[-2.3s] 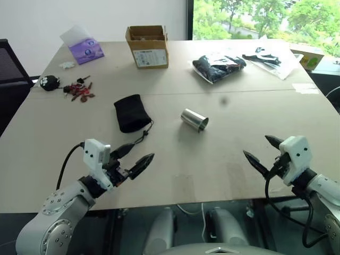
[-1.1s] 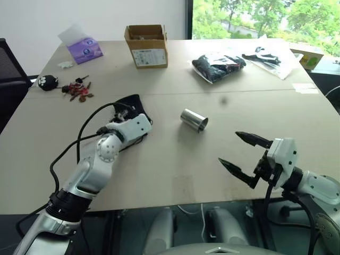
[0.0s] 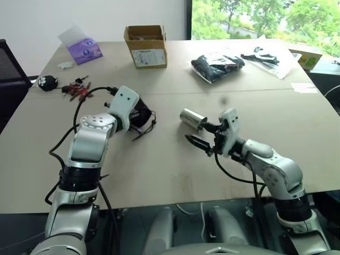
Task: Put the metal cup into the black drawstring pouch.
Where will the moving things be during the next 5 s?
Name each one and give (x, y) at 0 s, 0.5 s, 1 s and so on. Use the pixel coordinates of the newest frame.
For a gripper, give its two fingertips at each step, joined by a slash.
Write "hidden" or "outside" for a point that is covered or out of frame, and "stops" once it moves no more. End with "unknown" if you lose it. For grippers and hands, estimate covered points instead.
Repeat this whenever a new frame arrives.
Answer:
metal cup: (194, 120) (198, 111) (202, 101) (207, 94) (219, 107) (217, 124) (209, 138) (190, 136) (180, 131) (178, 127) hidden
black drawstring pouch: (133, 112) (131, 111) (126, 110) (124, 111) (138, 114) (151, 113) (162, 112) (166, 113) (167, 109) (162, 106) (159, 103)
left gripper: (137, 113)/(140, 116) (133, 112)/(137, 115) (129, 110)/(132, 114) (126, 112)/(129, 115) (142, 114)/(144, 117) (158, 112)/(159, 116) (170, 110)/(171, 113) (173, 110)/(174, 113) (176, 114)/(176, 117) stops
right gripper: (200, 124)/(185, 135) (198, 111)/(187, 118) (201, 100)/(195, 105) (205, 95)/(201, 99) (217, 107)/(213, 114) (215, 125)/(211, 131) (207, 139)/(203, 146) (189, 139)/(186, 146) (180, 134)/(177, 140) (174, 125)/(171, 130) (166, 116)/(163, 120)

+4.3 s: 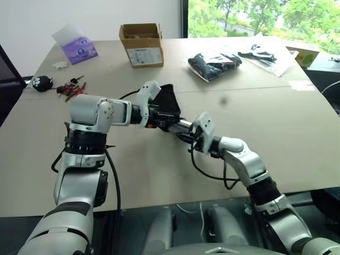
metal cup: (178, 127) hidden hidden hidden hidden hidden hidden hidden hidden (169, 119) (160, 120)
black drawstring pouch: (163, 107) (160, 104) (158, 101) (157, 98) (158, 97) (155, 99) (154, 101) (159, 110) (172, 122) (167, 115) (159, 115)
left gripper: (177, 116)/(177, 120) (177, 114)/(177, 117) (177, 111)/(178, 114) (179, 107)/(180, 110) (180, 104)/(182, 107) (176, 101)/(178, 104) (173, 100)/(175, 103) (172, 108)/(174, 111) (171, 111)/(173, 113) (162, 101)/(164, 104) (153, 101)/(154, 103)
right gripper: (177, 129)/(174, 134) (169, 119)/(167, 124) (161, 110)/(159, 115) (159, 110)/(156, 115) (160, 111)/(157, 116) (156, 111)/(154, 116) (154, 111)/(151, 117) (159, 115)/(154, 125) (177, 116)/(169, 136) (196, 108)/(186, 130) (193, 111)/(182, 128)

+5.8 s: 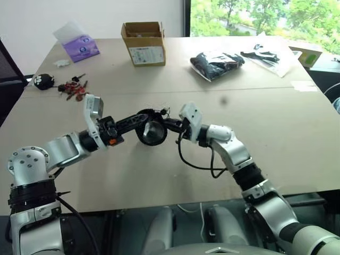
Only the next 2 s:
black drawstring pouch: (151, 127) (176, 126) (191, 121) (195, 120) (199, 122)
left gripper: (147, 116)/(148, 118) (164, 103)/(169, 107) (187, 81)/(196, 87) (200, 90)/(206, 95) (210, 99)/(214, 102)
right gripper: (160, 121)/(160, 123) (193, 87)/(193, 91) (212, 56)/(213, 62) (235, 46)/(235, 52) (263, 50)/(262, 54)

